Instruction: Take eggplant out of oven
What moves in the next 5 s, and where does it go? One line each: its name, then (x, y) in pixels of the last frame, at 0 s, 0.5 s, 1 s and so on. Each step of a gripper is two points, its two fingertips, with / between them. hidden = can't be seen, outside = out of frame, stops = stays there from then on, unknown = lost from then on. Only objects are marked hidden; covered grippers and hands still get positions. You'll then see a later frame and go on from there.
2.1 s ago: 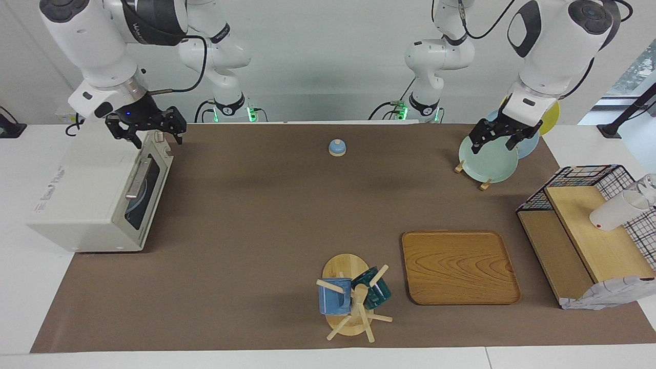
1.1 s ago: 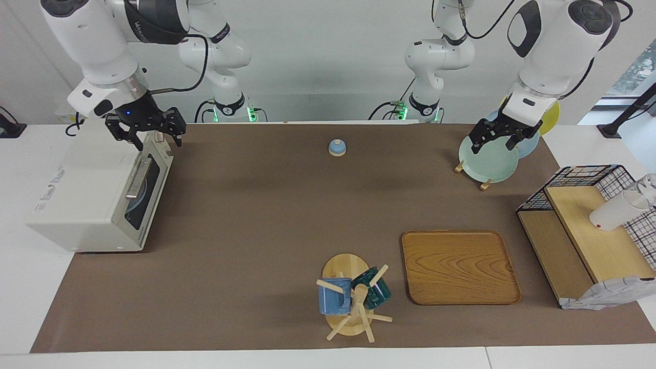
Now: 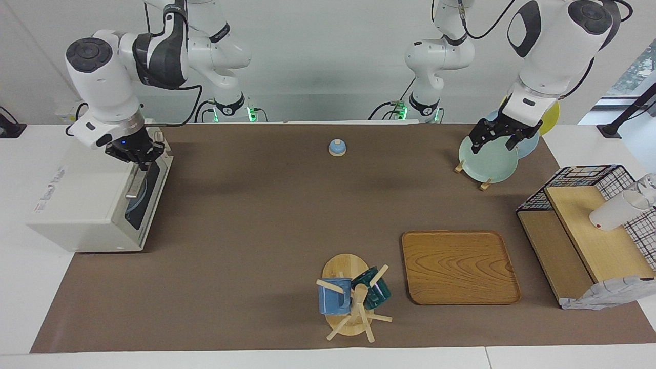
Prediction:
oven door with glass window: (145, 191) (145, 191) (145, 191) (150, 193) (166, 201) (174, 205) (177, 207) stops
robot's right gripper: (144, 168)/(145, 168) (143, 172)/(143, 172) (141, 175)/(141, 175) (158, 178)/(159, 178) (194, 198)/(194, 198) (204, 207)/(205, 207) (209, 212)/(209, 212) (221, 211)/(222, 211) (212, 206)/(226, 205) (176, 195)/(192, 194) (171, 196)/(187, 194)

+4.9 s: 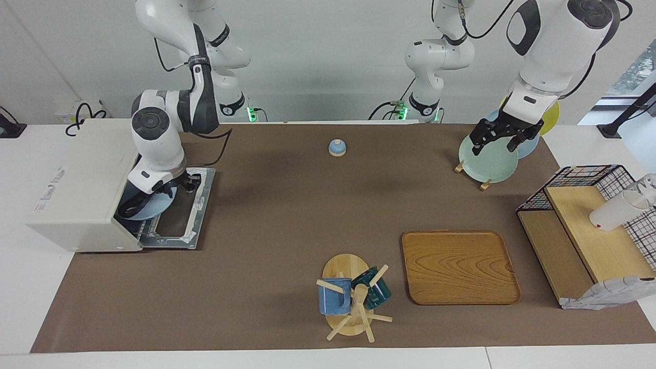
light blue plate: (145, 194) (148, 197) (162, 203) (218, 190) (274, 190) (319, 195) (329, 199) (337, 203) stops
dark purple eggplant: (140, 196) (144, 199) (160, 205) (216, 190) (270, 190) (313, 194) (322, 198) (328, 201) stops
robot's left gripper: (478, 152)/(510, 148) (478, 152)/(510, 148) (478, 152)/(510, 148) (479, 154)/(511, 150) (481, 155)/(513, 151) (486, 160)/(518, 156) (489, 162)/(521, 158) (486, 166)/(518, 162) (423, 190)/(455, 191) (352, 192)/(381, 200) (328, 199)/(355, 208)
robot's right gripper: (171, 196)/(187, 195) (176, 194)/(177, 194) (192, 192)/(192, 191) (248, 177)/(249, 177) (307, 176)/(307, 176) (352, 192)/(353, 192) (359, 198)/(367, 197) (277, 201)/(285, 200) (225, 216)/(225, 216) (223, 213)/(224, 213) (207, 215)/(208, 215)

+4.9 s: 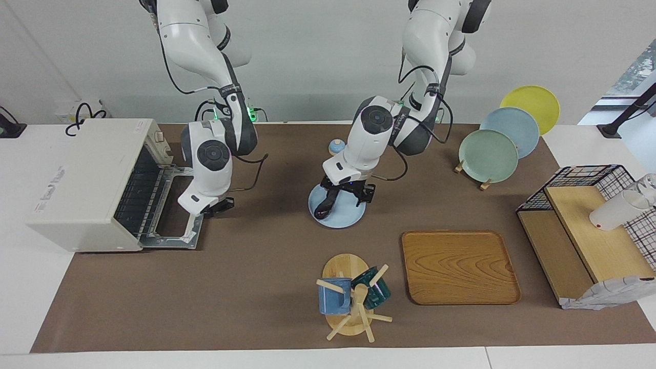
oven door with glass window: (178, 208) (178, 208) (172, 204) (161, 199) (150, 194) (145, 191) stops
dark purple eggplant: (328, 201) (328, 201) (328, 201) (331, 203) (334, 205) (354, 207) (404, 219) (445, 241) (459, 259) stops
robot's left gripper: (329, 196)/(357, 205) (323, 200)/(349, 209) (319, 201)/(344, 210) (320, 205)/(342, 212) (328, 208)/(339, 212) (346, 209)/(358, 211) (397, 224)/(410, 225) (444, 246)/(457, 245) (455, 266)/(468, 265) (454, 266)/(472, 265) (460, 249)/(491, 248)
robot's right gripper: (211, 215)/(211, 215) (206, 216)/(206, 216) (200, 211)/(200, 211) (165, 194)/(166, 194) (136, 186)/(137, 186) (145, 171)/(147, 170) (142, 161)/(171, 156) (135, 153)/(173, 149) (135, 134)/(173, 132) (134, 135)/(172, 133) (131, 136)/(169, 134)

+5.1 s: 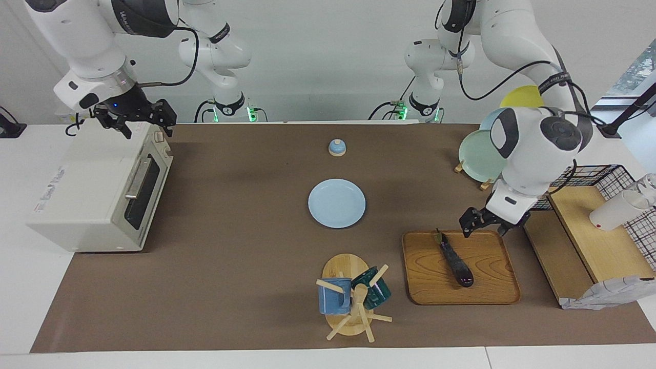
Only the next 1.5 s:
robot's left gripper: (467, 237)/(499, 235) (480, 174)/(513, 169) (474, 140)/(507, 135) (466, 141)/(498, 137)

